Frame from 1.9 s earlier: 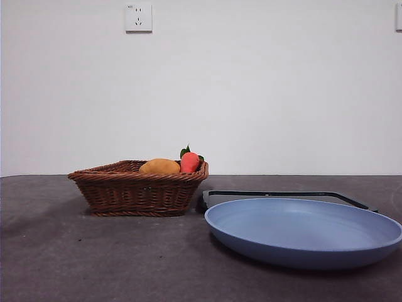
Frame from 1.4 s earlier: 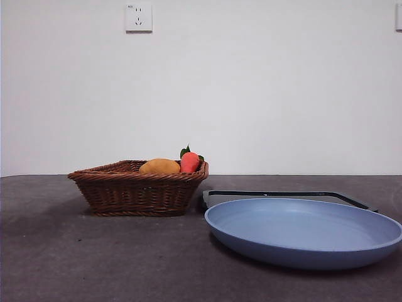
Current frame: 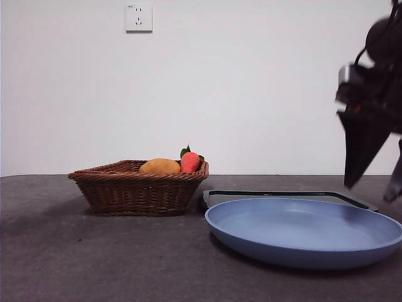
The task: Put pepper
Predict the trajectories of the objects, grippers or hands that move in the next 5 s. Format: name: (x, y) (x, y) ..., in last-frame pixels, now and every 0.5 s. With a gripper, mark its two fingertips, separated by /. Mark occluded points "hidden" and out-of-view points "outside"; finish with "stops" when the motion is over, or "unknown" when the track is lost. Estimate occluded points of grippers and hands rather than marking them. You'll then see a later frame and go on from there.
blue plate: (304, 232) (304, 220) (315, 147) (351, 77) (352, 74) (352, 74) (352, 78) (340, 102) (309, 141) (311, 146) (314, 148)
green pepper: hidden hidden hidden hidden hidden hidden hidden (170, 100) (273, 75) (293, 136) (304, 141)
left gripper: outside outside (67, 81)/(103, 61) (126, 151)/(162, 148) (128, 191)/(163, 189) (130, 196)/(160, 194) (132, 183)/(154, 183) (161, 106)/(184, 107) (264, 88)/(291, 83) (277, 148)/(307, 148) (270, 112)/(303, 106)
right gripper: (349, 188)/(387, 201) (366, 214)/(372, 217) (369, 154)/(375, 157) outside outside outside outside outside (374, 142)/(379, 146) (376, 144)/(381, 148) (381, 146)/(385, 150)

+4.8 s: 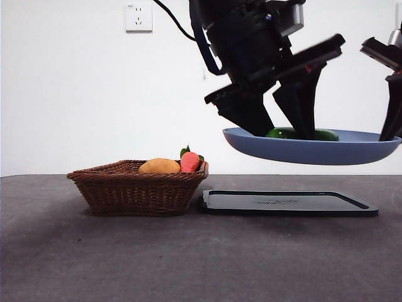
blue plate: (312, 145) (315, 153) (289, 180) (285, 192) stops
green pepper: (301, 137) (305, 147) (283, 177) (280, 188) stops
left gripper: (277, 147)/(312, 146) (261, 71)/(292, 58) outside outside outside outside outside outside outside outside outside
right gripper: (379, 143)/(384, 147) (382, 150)/(386, 154) (343, 179)/(347, 184) (337, 193)/(342, 198) (345, 106)/(362, 115) outside outside outside outside outside outside

